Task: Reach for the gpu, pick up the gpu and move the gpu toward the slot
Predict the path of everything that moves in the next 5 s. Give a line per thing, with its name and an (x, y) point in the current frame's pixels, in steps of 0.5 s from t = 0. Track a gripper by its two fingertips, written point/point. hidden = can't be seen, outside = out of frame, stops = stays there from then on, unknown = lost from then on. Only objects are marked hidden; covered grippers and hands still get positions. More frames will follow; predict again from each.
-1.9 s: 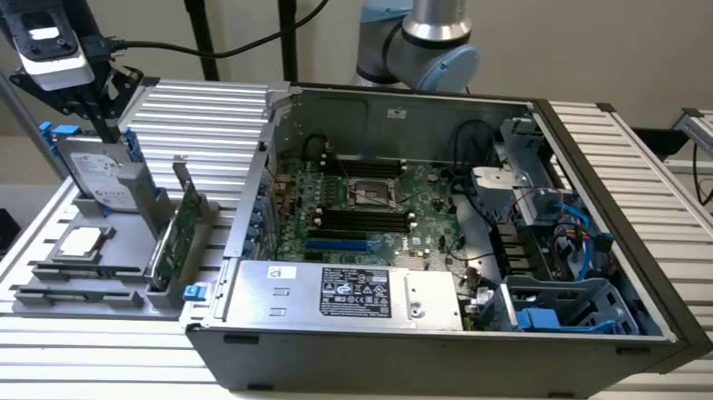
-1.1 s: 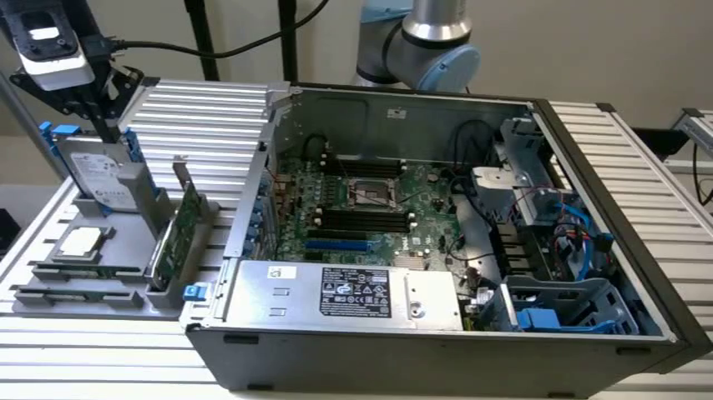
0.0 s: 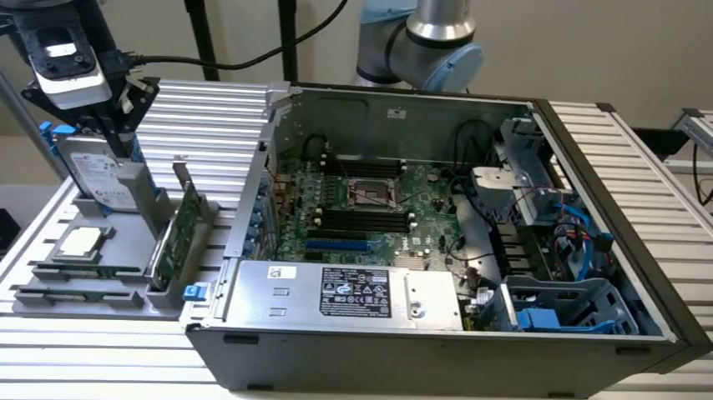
black two-finger gripper: (120, 157)/(128, 154) (126, 165)/(134, 163) (131, 173)/(139, 171) (138, 180)/(146, 177) (143, 184)/(151, 181) (144, 184)/(152, 182) (143, 184)/(152, 182) (137, 184)/(153, 183) (132, 183)/(155, 183) (127, 182)/(156, 183) (126, 186)/(159, 186)

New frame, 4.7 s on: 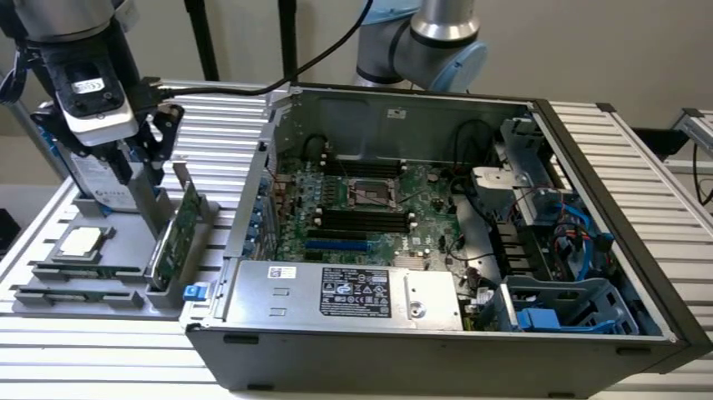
black two-finger gripper: (125, 182)/(157, 183) (126, 188)/(160, 189) (128, 193)/(162, 194) (130, 199)/(165, 199) (132, 204)/(168, 204) (135, 210)/(172, 210) (139, 216)/(175, 216) (142, 221)/(178, 221) (145, 225)/(181, 225) (147, 230)/(183, 230) (149, 232)/(185, 232)

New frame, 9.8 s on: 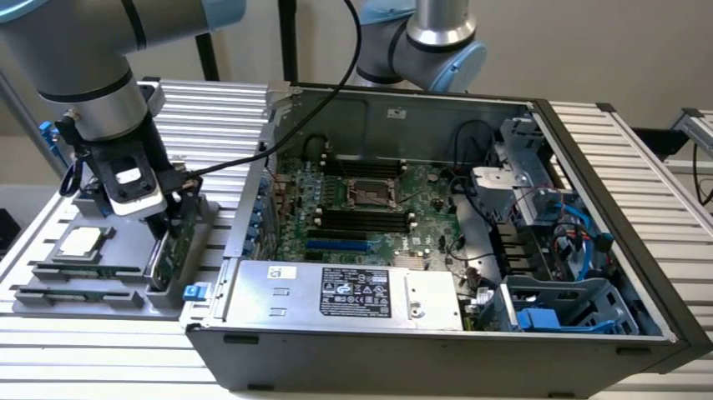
green graphics card: (175, 237) (175, 237) (174, 236) (174, 234) (172, 232) (170, 229) (166, 224) (163, 216) (160, 207) (163, 197) (167, 186)
black two-finger gripper: (160, 238)/(176, 236) (160, 238)/(176, 236) (160, 237)/(176, 235) (159, 236)/(175, 233) (157, 233)/(173, 231) (155, 230)/(171, 228) (152, 224)/(168, 221) (149, 214)/(166, 212) (147, 202)/(164, 200) (150, 189)/(167, 187) (152, 175)/(170, 174)

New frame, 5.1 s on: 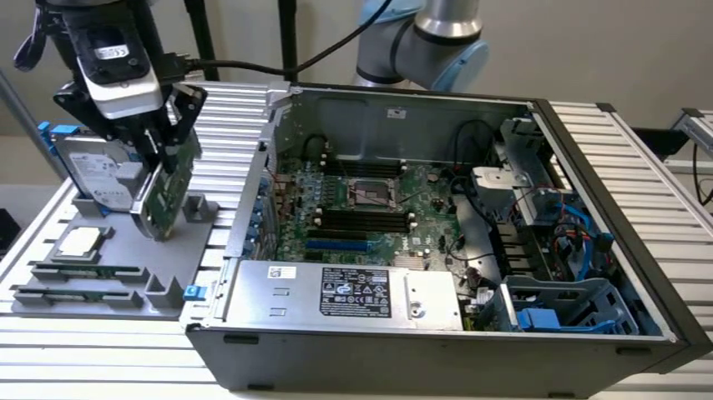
green graphics card: (167, 184) (181, 171) (195, 158) (209, 145) (223, 132) (244, 131) (265, 132) (289, 133) (314, 136) (332, 138) (350, 140)
black two-finger gripper: (153, 172)/(170, 171) (167, 156)/(186, 156) (182, 141)/(202, 141) (197, 125)/(217, 125) (212, 109)/(233, 110) (235, 108)/(256, 109) (259, 109)/(281, 110) (283, 110)/(305, 112) (308, 112)/(329, 114) (325, 115)/(346, 117) (342, 118)/(363, 120)

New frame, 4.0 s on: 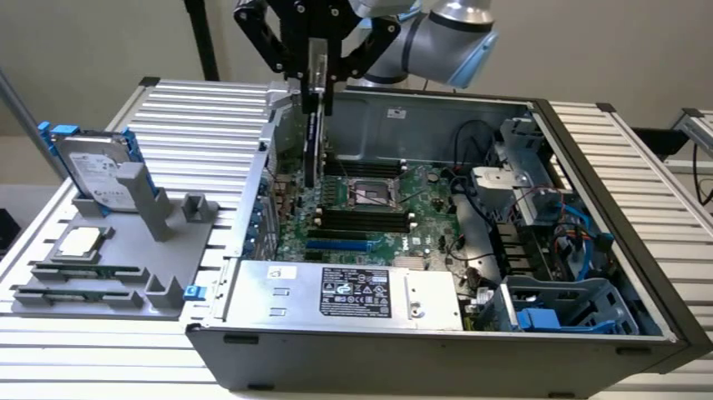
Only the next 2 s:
green graphics card: (314, 136) (332, 138) (350, 140) (368, 142) (386, 145)
black two-finger gripper: (308, 112)/(329, 114) (325, 115)/(346, 117) (342, 118)/(363, 120) (360, 121)/(380, 124) (377, 124)/(398, 127)

